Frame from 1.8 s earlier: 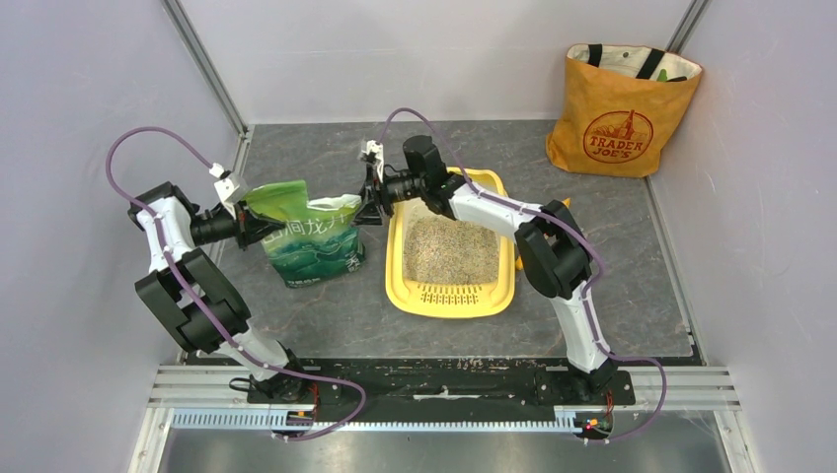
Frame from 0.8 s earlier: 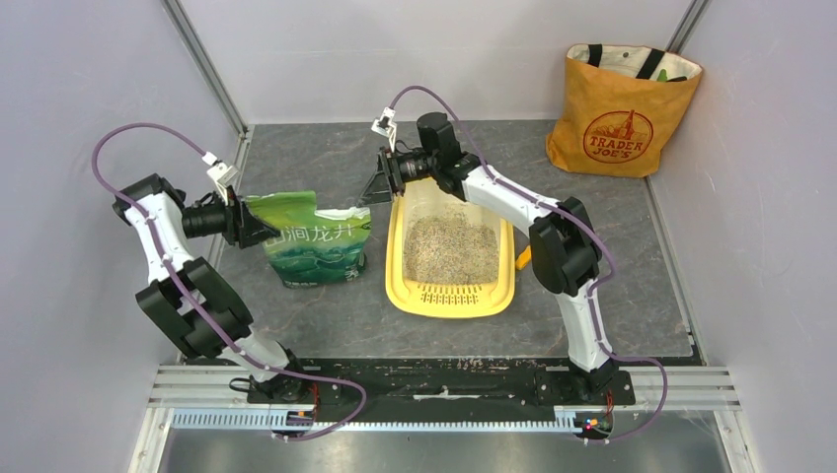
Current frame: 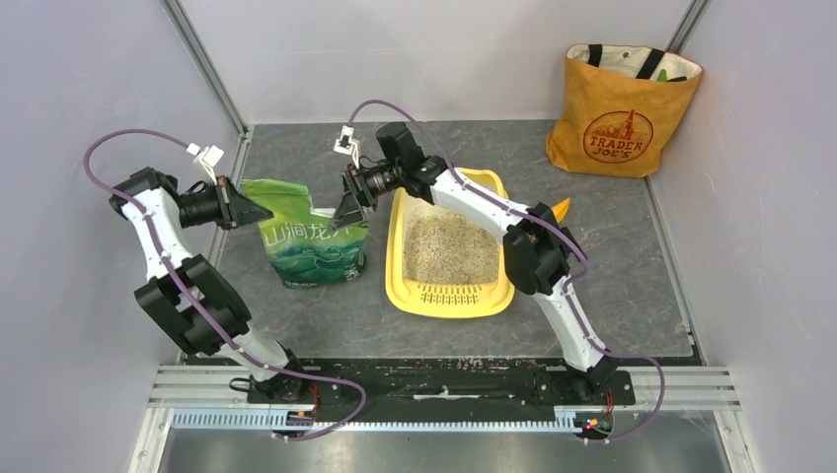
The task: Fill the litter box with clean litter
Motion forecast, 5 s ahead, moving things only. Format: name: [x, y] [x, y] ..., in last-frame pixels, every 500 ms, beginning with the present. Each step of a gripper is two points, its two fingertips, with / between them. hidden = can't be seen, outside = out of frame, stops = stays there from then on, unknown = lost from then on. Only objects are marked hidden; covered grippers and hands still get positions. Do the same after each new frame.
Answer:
green litter bag: [311, 235] [312, 237] [313, 236] [313, 236] [314, 238] [318, 242] [320, 250] [320, 252] [319, 255] [321, 250] [326, 250]
robot's left gripper: [272, 213]/[272, 213] [274, 214]/[285, 219] [290, 217]/[290, 217] [287, 221]/[288, 221] [247, 199]/[272, 205] [284, 215]/[298, 245] [297, 228]/[300, 255] [297, 242]/[297, 242] [298, 240]/[298, 240] [294, 234]/[294, 234] [301, 229]/[303, 239]
robot's right gripper: [331, 227]/[337, 216] [331, 225]/[331, 225] [335, 226]/[335, 225] [331, 212]/[331, 212] [336, 221]/[336, 221] [337, 223]/[337, 223] [338, 224]/[338, 224] [368, 209]/[372, 197] [343, 243]/[338, 219] [344, 224]/[344, 224] [353, 231]/[353, 231]

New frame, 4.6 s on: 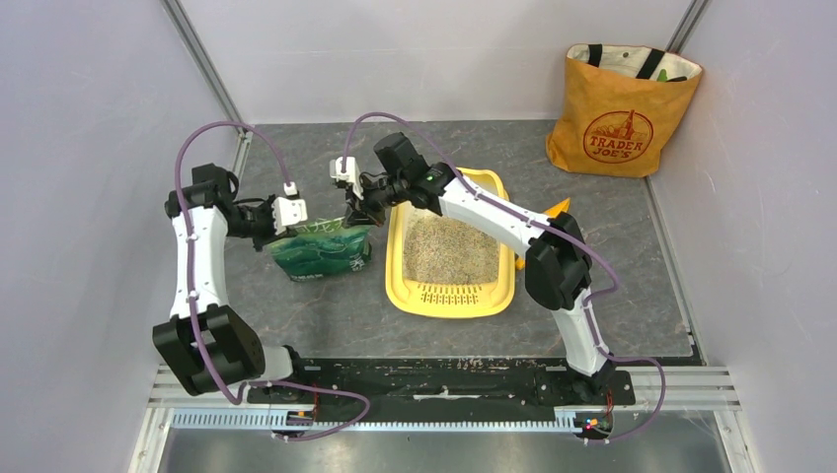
black bag clip: hidden hidden hidden hidden [573, 243] [573, 243] [573, 243] [577, 243] [587, 215] [545, 210] [454, 227]
robot's left gripper: [296, 233]/[296, 233] [304, 223]/[308, 242] [320, 230]/[320, 230] [310, 217]/[317, 237] [307, 179]/[322, 211] [324, 168]/[342, 200] [322, 172]/[341, 204] [321, 171]/[340, 204] [322, 172]/[341, 204] [332, 163]/[348, 199] [398, 207]/[398, 245]
robot's right gripper: [346, 222]/[346, 222] [354, 232]/[354, 232] [355, 230]/[355, 230] [360, 233]/[365, 211] [465, 151]/[487, 138] [572, 249]/[591, 244] [564, 245]/[583, 239] [570, 246]/[580, 242] [586, 238]/[586, 238] [567, 168]/[567, 168] [464, 218]/[464, 218]

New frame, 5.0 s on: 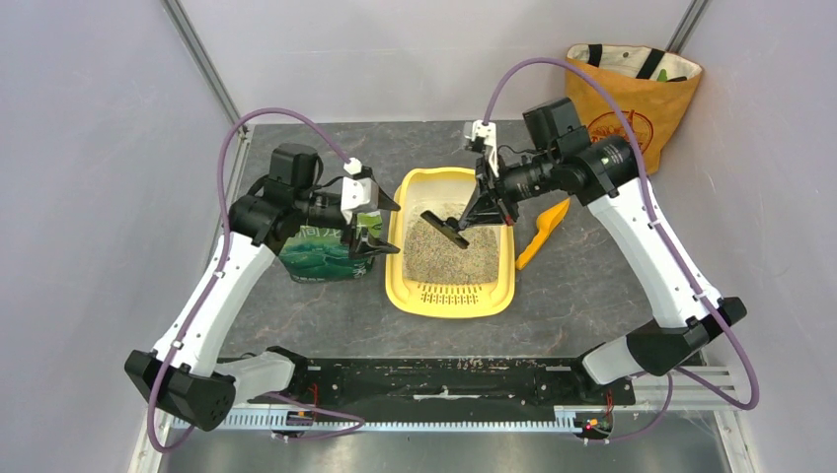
black bag clip: [446, 229] [430, 249] [429, 250] [426, 242] [424, 233] [424, 230] [412, 212] [384, 201] [369, 218] [359, 225] [355, 227]
robot's left gripper: [400, 210]/[400, 247] [422, 242]/[419, 263] [420, 254]/[420, 256] [417, 242]/[417, 244] [418, 234]/[418, 236] [417, 228]/[418, 240] [308, 180]/[321, 205] [296, 207]/[302, 233] [300, 221]/[302, 236] [302, 229]/[302, 229] [302, 229]/[302, 229]
robot's right gripper: [460, 221]/[460, 221] [441, 240]/[441, 240] [439, 250]/[438, 235] [439, 245]/[441, 209] [427, 233]/[429, 204] [426, 222]/[426, 221] [415, 202]/[415, 202] [381, 199]/[381, 199] [365, 216]/[365, 216] [360, 218]/[360, 218] [355, 220]/[355, 220]

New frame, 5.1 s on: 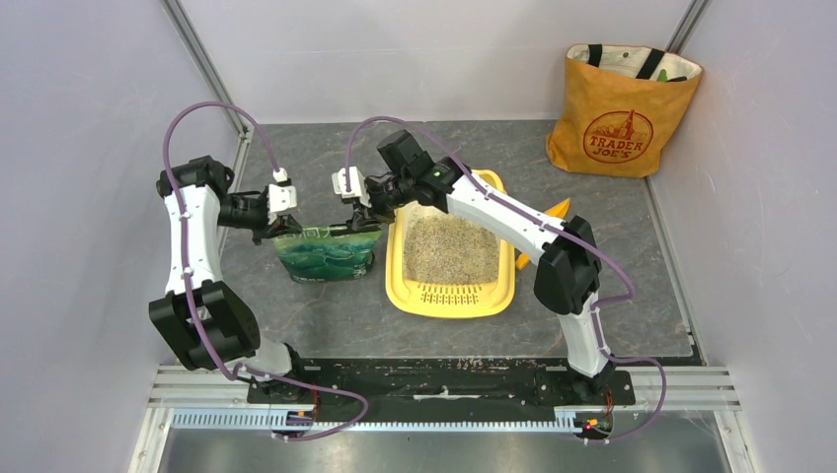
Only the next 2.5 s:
robot's left gripper: [302, 229]/[302, 229] [302, 230]/[302, 230] [303, 230]/[303, 230] [303, 227]/[303, 227] [290, 191]/[303, 220] [287, 135]/[317, 149]
robot's right gripper: [353, 222]/[353, 222] [351, 222]/[351, 222] [354, 230]/[351, 217] [352, 237]/[350, 201] [377, 174]/[390, 138] [504, 129]/[537, 115]

